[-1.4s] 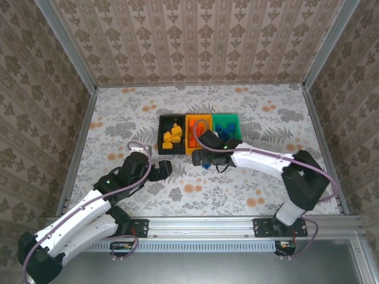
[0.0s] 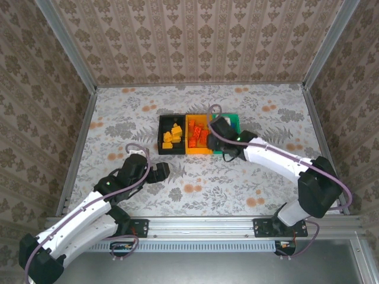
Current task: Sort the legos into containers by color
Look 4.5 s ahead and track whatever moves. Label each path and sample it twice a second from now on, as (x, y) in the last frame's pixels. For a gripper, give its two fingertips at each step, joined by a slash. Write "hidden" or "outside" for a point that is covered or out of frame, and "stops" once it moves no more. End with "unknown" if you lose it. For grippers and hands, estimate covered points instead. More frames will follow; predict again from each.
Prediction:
robot's left gripper: (146, 170)/(165, 167) (146, 170)/(165, 167) (141, 159)/(161, 155) (97, 137)/(119, 131) (111, 136)/(132, 135) stops
robot's right gripper: (211, 141)/(218, 141) (217, 122)/(232, 123) (220, 115)/(242, 119) (235, 130)/(257, 135) (252, 127)/(274, 134) (272, 129)/(294, 135) (258, 131)/(279, 133) stops

